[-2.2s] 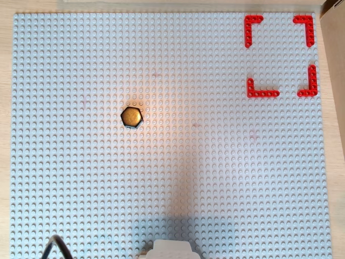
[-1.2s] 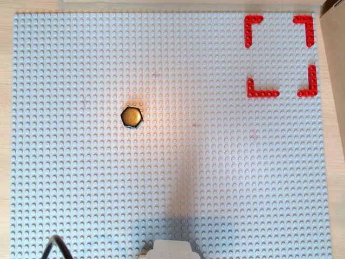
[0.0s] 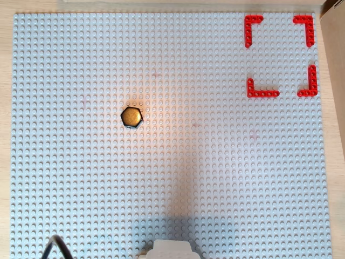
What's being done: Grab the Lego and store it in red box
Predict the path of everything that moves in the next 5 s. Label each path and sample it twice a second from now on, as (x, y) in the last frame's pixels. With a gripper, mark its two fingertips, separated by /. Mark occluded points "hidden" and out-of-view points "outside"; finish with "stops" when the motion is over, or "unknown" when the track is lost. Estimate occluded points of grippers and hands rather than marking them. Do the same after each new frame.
white robot gripper: outside outside outside (102, 216)/(116, 213) (116, 170)/(133, 166) (130, 124)/(150, 119) (125, 115)/(149, 108) (115, 124)/(141, 116) (116, 123)/(140, 116) (112, 126)/(135, 118) (105, 132)/(129, 123)

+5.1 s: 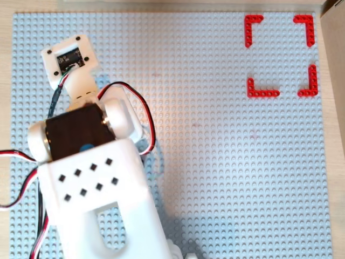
white robot gripper: (103, 133)/(128, 124) (119, 169)/(144, 161) (126, 175)/(150, 167) (130, 179)/(153, 172) (124, 178)/(146, 169) (119, 167)/(141, 158) (114, 150)/(139, 140) (148, 124)/(173, 117) (207, 92)/(233, 90) (267, 59)/(293, 63) (267, 65)/(292, 68)

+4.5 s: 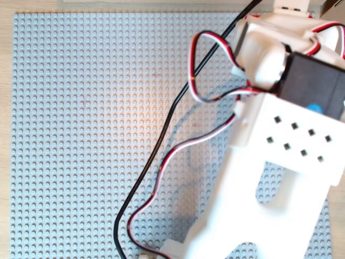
white robot gripper: (267, 59)/(293, 63) (267, 65)/(292, 68) (267, 71)/(292, 74) (263, 77)/(288, 81) (252, 84)/(281, 89) (242, 91)/(274, 97) (218, 146)/(244, 151) (190, 213)/(208, 215) outside outside outside

